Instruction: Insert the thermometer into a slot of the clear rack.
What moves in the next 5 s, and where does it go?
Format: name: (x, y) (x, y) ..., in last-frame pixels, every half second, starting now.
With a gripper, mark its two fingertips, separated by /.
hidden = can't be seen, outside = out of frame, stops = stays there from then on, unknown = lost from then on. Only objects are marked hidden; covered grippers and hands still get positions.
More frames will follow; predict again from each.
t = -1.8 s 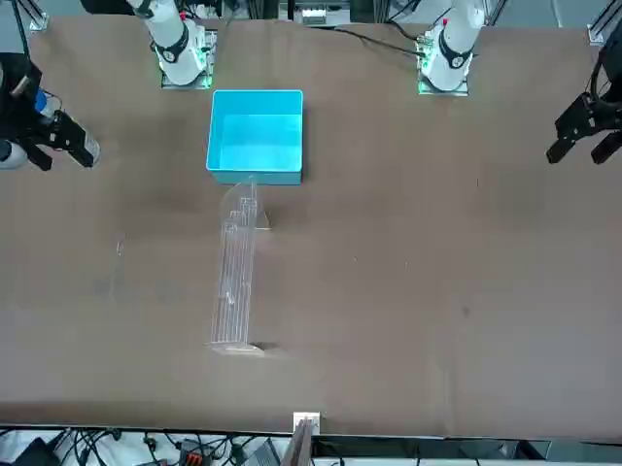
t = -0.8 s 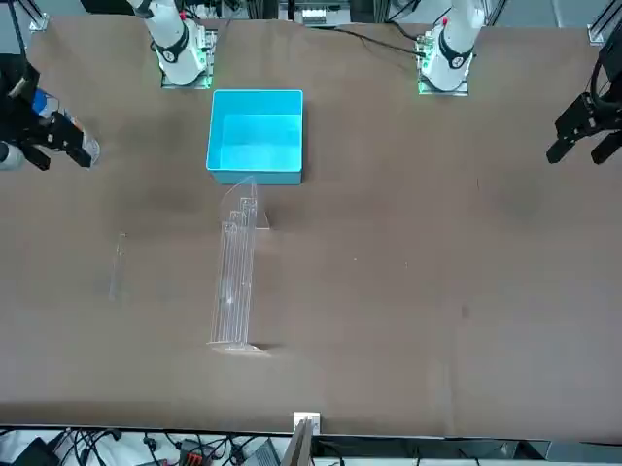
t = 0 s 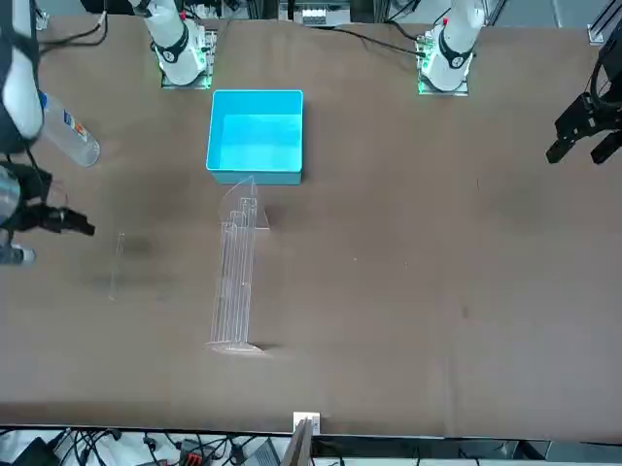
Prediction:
left gripper: (93, 232)/(82, 229) (100, 254)/(94, 251) (111, 265)/(106, 262) (113, 272)/(109, 269) (120, 273)/(116, 270) (124, 274)/(120, 271) stops

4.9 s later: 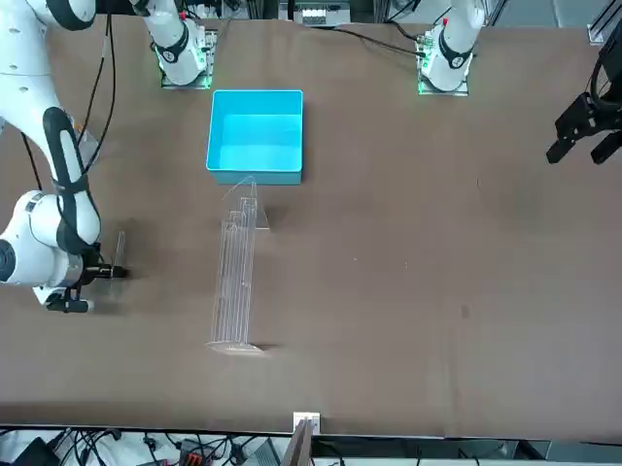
clear glass thermometer: (117, 266) (117, 266) (113, 264) (103, 260) (116, 254) (151, 251) (174, 249) (188, 256) (198, 263) (208, 266) (217, 269)
left gripper: (128, 274)/(125, 272) (127, 274)/(124, 272) (121, 273)/(118, 271) (111, 269)/(108, 266) (124, 263)/(121, 261) (157, 261)/(155, 258) (180, 258)/(178, 256) (193, 266)/(191, 264) (204, 272)/(202, 270) (214, 276)/(212, 274) (222, 278)/(220, 276)

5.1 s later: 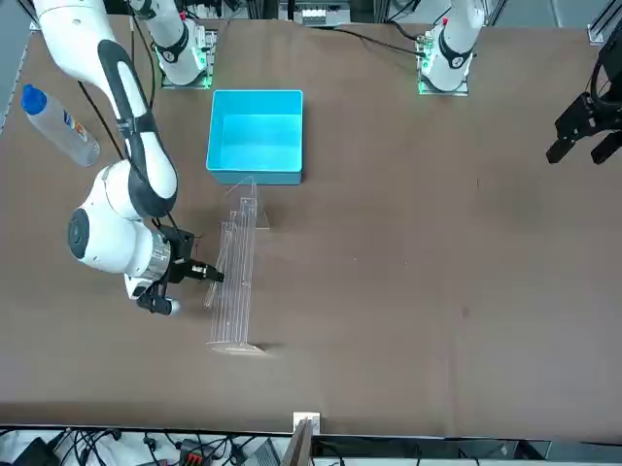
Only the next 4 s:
left gripper: (224, 279)/(222, 277) (228, 280)/(226, 278) (230, 280)/(228, 278) (232, 280)/(230, 278) (233, 280)/(231, 277) (223, 280)/(218, 274) (197, 268)/(186, 259) (153, 224)/(129, 221) (109, 181)/(73, 183)

